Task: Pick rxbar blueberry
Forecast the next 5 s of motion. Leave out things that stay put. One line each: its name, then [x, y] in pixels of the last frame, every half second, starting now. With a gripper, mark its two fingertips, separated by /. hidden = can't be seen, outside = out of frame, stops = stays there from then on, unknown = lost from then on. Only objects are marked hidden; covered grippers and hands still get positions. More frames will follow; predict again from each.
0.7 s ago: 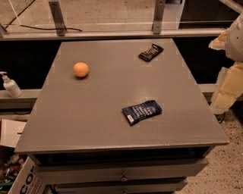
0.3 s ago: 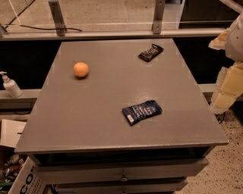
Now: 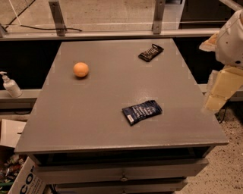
dark blue snack bar: [142, 112] [142, 112] [142, 112] [142, 112] [142, 112] [142, 112] [142, 112] [142, 112] [142, 112] [145, 110] [145, 99]
robot gripper: [207, 112]/[200, 48] [186, 114]/[176, 54] [171, 117]/[158, 63] [165, 120]/[151, 70] [159, 123]/[145, 74] [153, 126]/[140, 77] [148, 126]/[137, 86] [144, 124]/[136, 95] [143, 119]/[137, 102] [145, 116]/[140, 100] [145, 106]/[141, 89]

